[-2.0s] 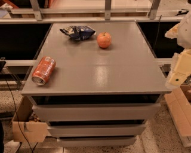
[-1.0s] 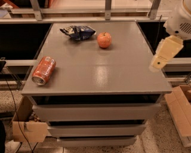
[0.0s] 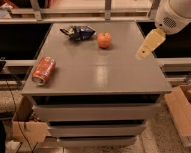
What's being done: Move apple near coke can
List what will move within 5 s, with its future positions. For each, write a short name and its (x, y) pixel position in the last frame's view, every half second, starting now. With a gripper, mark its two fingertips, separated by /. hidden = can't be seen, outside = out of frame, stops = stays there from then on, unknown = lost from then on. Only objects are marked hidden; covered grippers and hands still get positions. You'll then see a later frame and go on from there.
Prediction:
robot gripper: (138, 58)/(161, 22) (121, 48)/(145, 18) (108, 41)/(133, 15) (99, 40)/(125, 17) (91, 44)/(120, 25) (84, 48)/(115, 32) (82, 51)/(113, 36) (84, 53)/(114, 38) (85, 53)/(115, 39) (91, 50)/(111, 39) (93, 47)/(110, 37)

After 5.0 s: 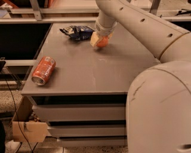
red apple: (101, 40) (103, 35) (103, 33) (103, 34) (98, 40) (91, 48) (82, 59) (79, 61) (79, 61) (80, 59) (79, 58)
robot gripper: (93, 47)/(110, 37) (95, 41)/(112, 32) (95, 40)/(112, 30) (94, 41)/(111, 31) (90, 48)/(107, 36) (83, 56)/(100, 44) (74, 66)/(92, 54) (70, 69)/(88, 57) (70, 68)/(89, 57) (71, 66)/(90, 57) (69, 64)/(89, 56)

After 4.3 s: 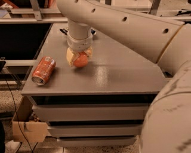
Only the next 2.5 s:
red apple: (80, 59) (79, 58) (78, 57) (77, 56) (76, 57) (78, 61)
robot gripper: (71, 66)/(90, 57) (70, 65)/(89, 56) (69, 63)/(88, 56) (67, 63)/(88, 56) (65, 63)/(87, 56) (56, 61)/(92, 53)

